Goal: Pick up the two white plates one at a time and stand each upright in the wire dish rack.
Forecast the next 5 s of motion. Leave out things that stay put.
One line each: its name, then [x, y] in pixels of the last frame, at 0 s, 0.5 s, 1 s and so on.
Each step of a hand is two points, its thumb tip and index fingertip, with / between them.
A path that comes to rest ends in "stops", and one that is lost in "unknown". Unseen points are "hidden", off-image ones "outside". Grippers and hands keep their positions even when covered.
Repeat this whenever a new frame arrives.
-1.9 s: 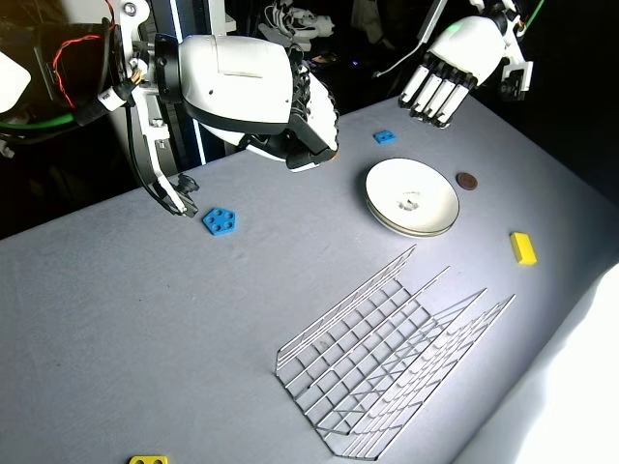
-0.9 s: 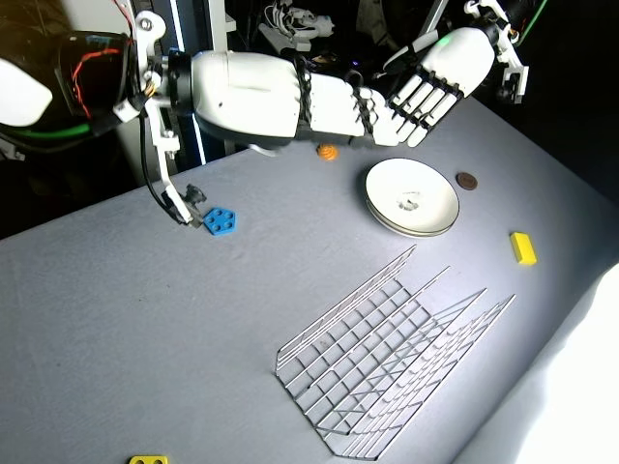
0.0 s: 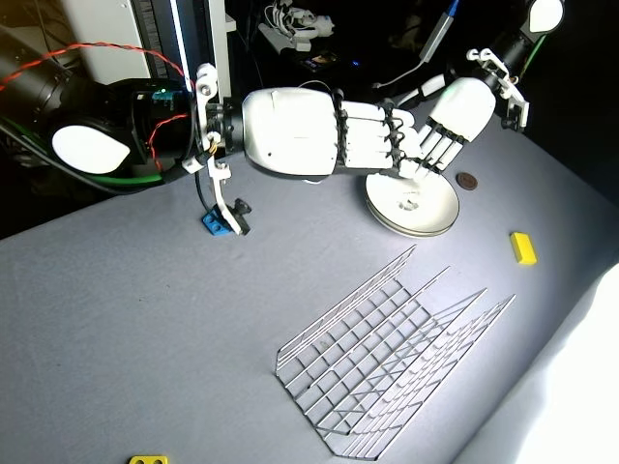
white plate: [412, 196] [412, 196] [412, 196] [412, 196] [410, 197] [402, 197] stops
left robot hand: [322, 179]/[417, 141] [315, 185]/[405, 151] [312, 197]/[399, 163] [311, 200]/[394, 166] [312, 199]/[397, 167] [313, 199]/[404, 172] [320, 207]/[410, 183] [339, 217]/[420, 190] [357, 218]/[427, 191] [364, 220]/[415, 196] [371, 217]/[407, 192]
right robot hand: [391, 105]/[399, 160] [406, 117]/[404, 176] [411, 119]/[412, 180] [412, 120]/[413, 182] [408, 124]/[409, 185] [393, 133]/[393, 191] [386, 137]/[385, 193] stops

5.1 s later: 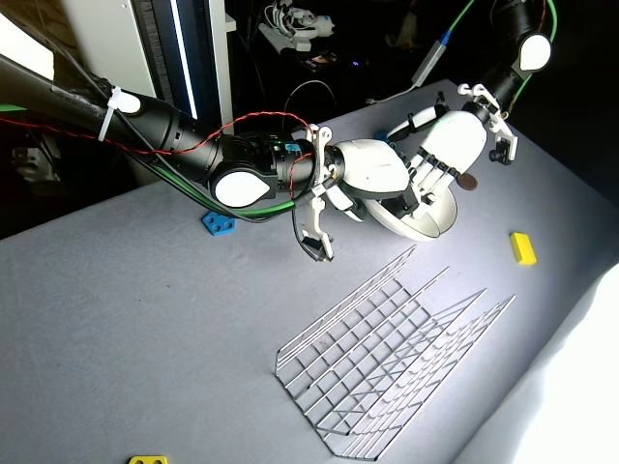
white plate: [399, 196] [397, 192] [393, 184] [387, 173] [392, 162] [400, 158] [412, 163] [424, 169] [431, 187] [432, 215] [432, 243]
left robot hand: [372, 216]/[406, 190] [370, 210]/[405, 186] [375, 192]/[412, 171] [373, 178]/[411, 158] [376, 167]/[420, 145] [382, 162]/[431, 140] [391, 167]/[445, 144] [401, 172]/[459, 148] [403, 187]/[466, 164] [402, 207]/[465, 191] [402, 226]/[468, 225]
right robot hand: [388, 137]/[389, 193] [399, 116]/[406, 178] [422, 95]/[439, 154] [438, 78]/[467, 135] [436, 71]/[461, 132] [433, 67]/[457, 130] [431, 69]/[455, 132] [428, 70]/[453, 134] [422, 78]/[446, 139] [417, 86]/[439, 144] [414, 92]/[433, 152]

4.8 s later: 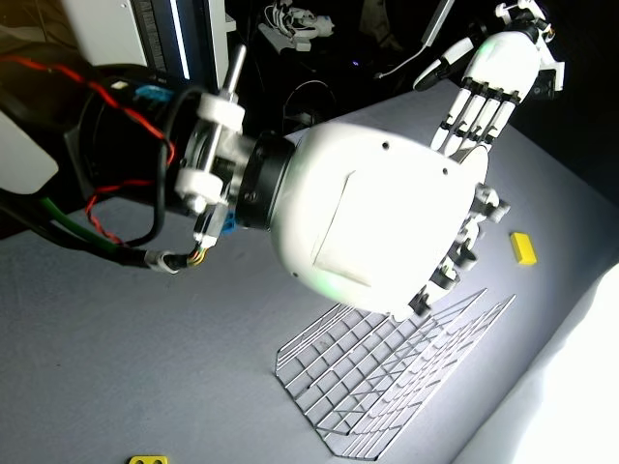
white plate: [435, 234] [428, 257] [420, 280] [413, 301] [409, 317] [404, 334] [399, 349] [394, 356] [390, 360] stops
left robot hand: [403, 221]/[470, 214] [400, 233]/[465, 242] [397, 244]/[460, 270] [394, 257]/[454, 296] [394, 276]/[444, 314] [393, 296]/[434, 332] [392, 313]/[424, 350] [390, 319]/[417, 356] [387, 322]/[413, 359] stops
right robot hand: [415, 88]/[433, 148] [414, 98]/[432, 159] [412, 109]/[430, 170] [411, 118]/[429, 180] [411, 122]/[429, 183] [411, 125]/[430, 187] [412, 130]/[432, 191] [415, 135]/[437, 195] stops

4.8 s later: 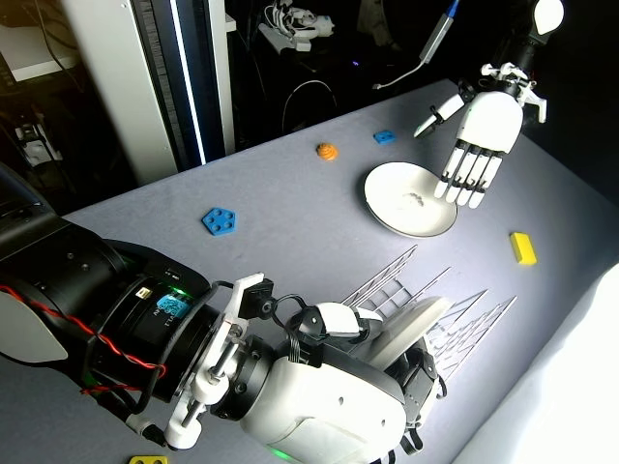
left robot hand: [382, 322]/[409, 359] [390, 321]/[415, 361] [398, 321]/[421, 364] [400, 321]/[425, 363] [396, 321]/[438, 354] [399, 318]/[448, 350] [401, 315]/[453, 346] [408, 309]/[467, 346] [416, 305]/[485, 352] [434, 291]/[522, 326] [427, 169]/[519, 182]

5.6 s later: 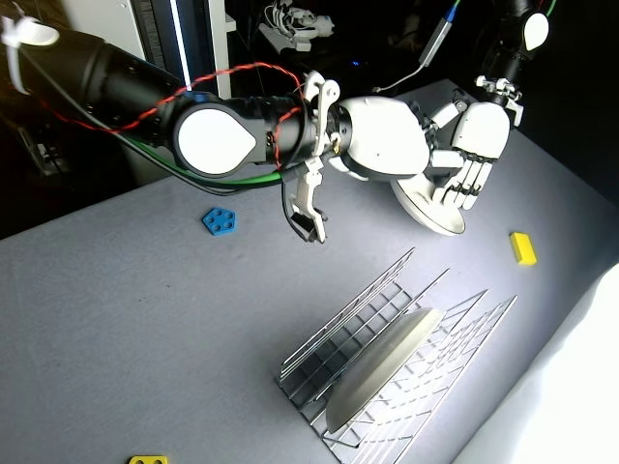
white plate: [427, 197] [427, 197] [427, 197] [427, 197] [427, 197] [428, 196] [425, 194] [409, 193] [402, 178] [409, 170] [421, 169]
left robot hand: [387, 178]/[448, 145] [388, 188]/[450, 168] [392, 195]/[452, 183] [397, 199]/[454, 189] [402, 203]/[451, 192] [404, 210]/[440, 192] [404, 205]/[437, 188] [389, 200]/[425, 184] [388, 184]/[426, 167] [394, 174]/[436, 158] [404, 169]/[452, 156]
right robot hand: [409, 143]/[435, 202] [409, 143]/[435, 202] [409, 143]/[435, 202] [409, 143]/[435, 202] [409, 143]/[435, 202] [409, 143]/[436, 202] [411, 140]/[440, 201] [419, 131]/[453, 197] [428, 121]/[462, 190] [439, 117]/[472, 188] [444, 115]/[478, 188]

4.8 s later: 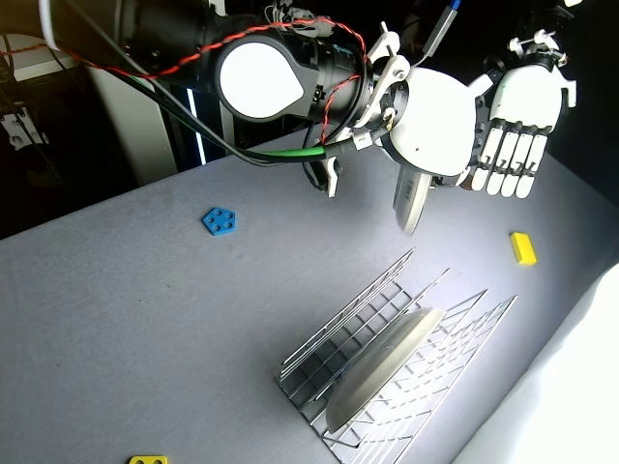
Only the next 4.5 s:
white plate: [383, 369] [383, 369] [383, 369] [383, 369] [383, 369] [383, 369] [383, 369] [383, 369] [384, 369] [411, 381]
white plate: [418, 169] [426, 171] [428, 188] [438, 211] [427, 235] [420, 246] [417, 249] [409, 264] [405, 270] [415, 281]
wire dish rack: [390, 363] [390, 363] [390, 363] [390, 363] [390, 363] [390, 363] [390, 363] [390, 363] [390, 363] [410, 372]
left robot hand: [401, 170]/[447, 157] [408, 168]/[459, 157] [411, 179]/[466, 171] [421, 197]/[480, 192] [410, 219]/[469, 216] [403, 229]/[459, 227] [401, 232]/[456, 231] [393, 245]/[447, 246] [388, 251]/[443, 251] [393, 260]/[453, 258]
right robot hand: [444, 116]/[477, 188] [444, 114]/[480, 189] [440, 118]/[479, 189] [439, 119]/[478, 190] [437, 121]/[477, 191] [433, 127]/[474, 191] stops

